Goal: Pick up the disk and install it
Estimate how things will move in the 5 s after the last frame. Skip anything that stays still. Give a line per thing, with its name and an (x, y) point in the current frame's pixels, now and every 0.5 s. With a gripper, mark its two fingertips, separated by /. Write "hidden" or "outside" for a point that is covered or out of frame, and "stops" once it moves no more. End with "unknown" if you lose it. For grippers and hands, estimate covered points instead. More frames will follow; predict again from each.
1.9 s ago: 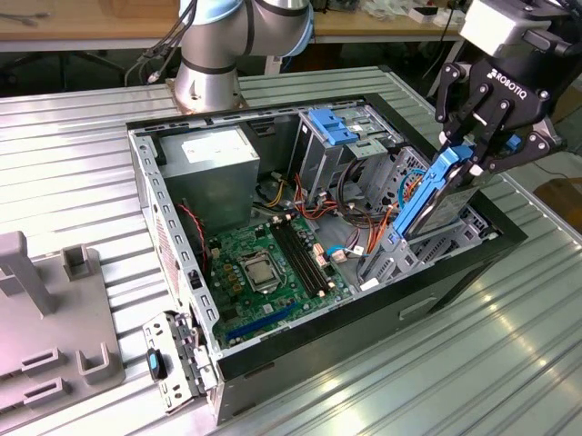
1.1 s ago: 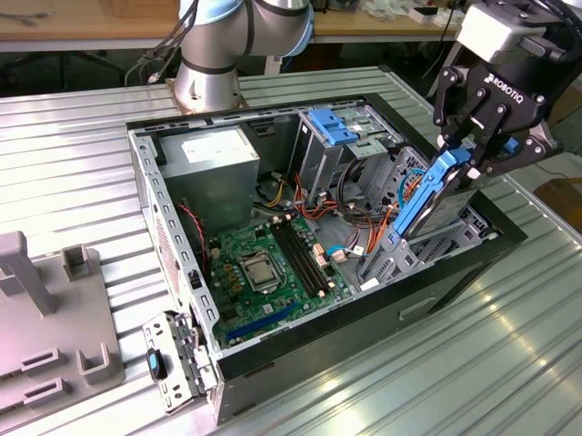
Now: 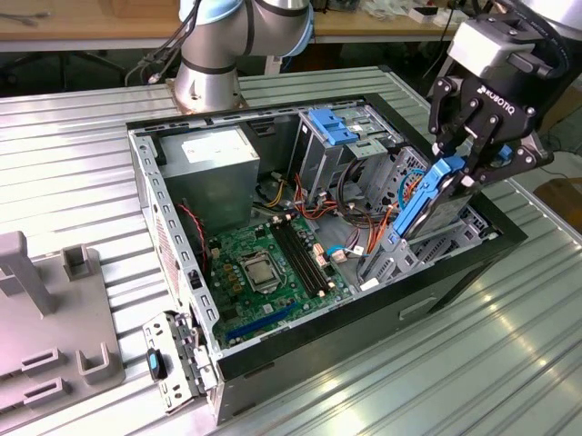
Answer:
hard disk in blue caddy: (443, 198) (441, 201) (439, 203) (436, 209) (429, 219) (427, 221) (425, 225) (423, 227) (421, 230) (418, 234) (415, 238)
gripper: (438, 172)/(454, 188) (436, 175)/(452, 191) (434, 179)/(449, 195) (431, 183)/(446, 199) (422, 199)/(436, 215) (421, 202)/(434, 218) (419, 205)/(433, 221) (417, 208)/(430, 224) stops

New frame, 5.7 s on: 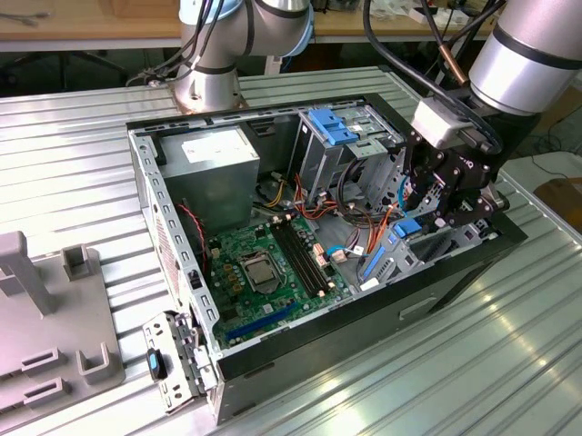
gripper: (416, 210)/(430, 226) (415, 208)/(432, 228) (412, 204)/(436, 231) (418, 209)/(433, 226) (429, 215)/(431, 218) (439, 213)/(440, 213) (440, 213)/(440, 213) (440, 213)/(440, 213) (443, 208)/(444, 208) stops

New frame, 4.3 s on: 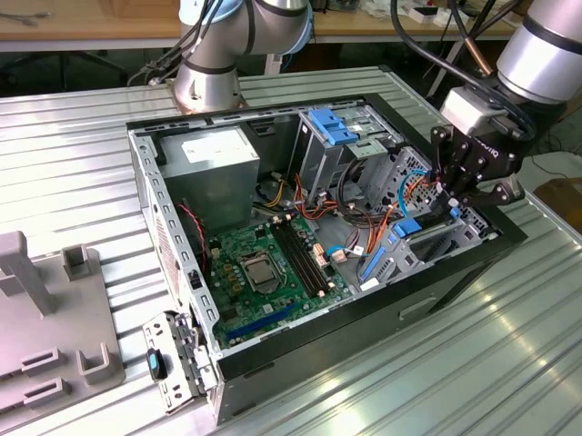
gripper: (443, 208)/(444, 208) (445, 207)/(446, 208) (450, 206)/(450, 206) (455, 203)/(455, 204) (458, 202)/(458, 202) (459, 201)/(459, 201) (465, 197)/(466, 197) (469, 191)/(469, 192) (469, 191)/(469, 191) (469, 185)/(469, 185) (468, 178)/(469, 179)

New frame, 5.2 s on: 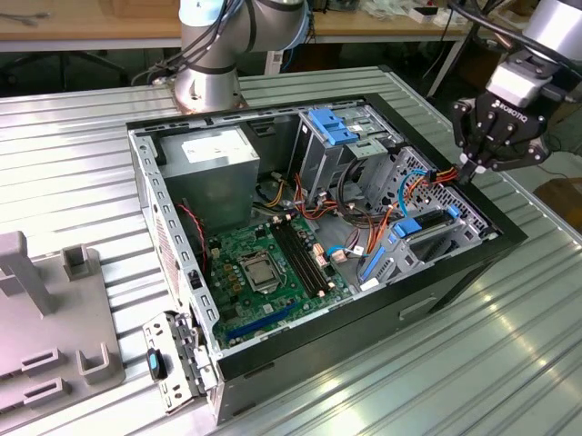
gripper: (466, 176)/(467, 176) (463, 172)/(463, 173) (463, 172)/(463, 172) (462, 171)/(463, 171) (462, 171)/(462, 171) (461, 170)/(462, 171) (460, 169)/(461, 169) stops

